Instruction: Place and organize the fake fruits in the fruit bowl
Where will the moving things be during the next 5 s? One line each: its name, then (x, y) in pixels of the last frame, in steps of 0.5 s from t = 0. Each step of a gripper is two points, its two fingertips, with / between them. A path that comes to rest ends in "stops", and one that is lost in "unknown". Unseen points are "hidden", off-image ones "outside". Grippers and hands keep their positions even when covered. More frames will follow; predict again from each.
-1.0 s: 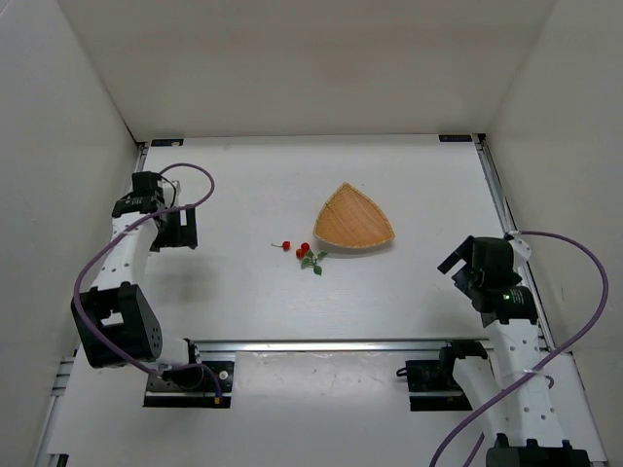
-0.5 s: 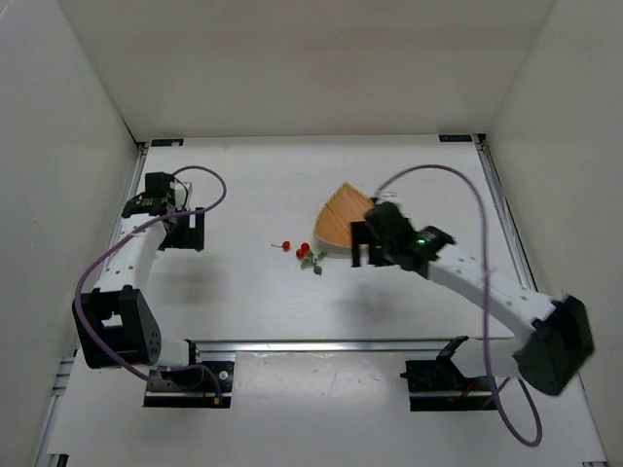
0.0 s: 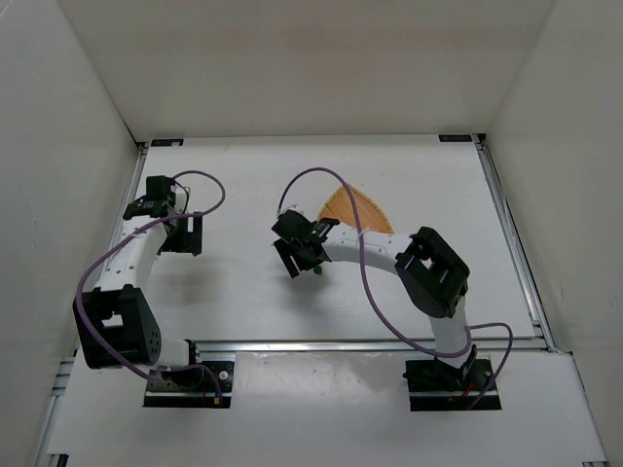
red cherry sprig with green leaves: (310, 257) hidden (294, 233) (344, 206) (349, 216) (349, 221) stops
single red cherry with stem: hidden (284, 245) (284, 245) (284, 245) (284, 245) (284, 245) (282, 242) (303, 235) (355, 235) (370, 216) (370, 216)
robot's left gripper: (162, 252)/(194, 253) (161, 252)/(194, 253) (167, 251)/(200, 253) (231, 233)/(256, 251) (274, 230)/(291, 248) (282, 241)/(293, 253) (286, 245)/(291, 251) (303, 207)/(309, 213) (329, 210)/(346, 233) (253, 167)/(282, 184) (163, 244)/(195, 246)
robot's right gripper: (297, 269)/(320, 256) (308, 263)/(308, 263) (297, 260)/(297, 260) (345, 208)/(345, 208) (343, 214)/(365, 217) (370, 209)/(394, 215) (374, 207)/(397, 213) (383, 218)/(406, 225) (410, 220)/(433, 230) (425, 233)/(457, 249) (428, 246)/(459, 264)

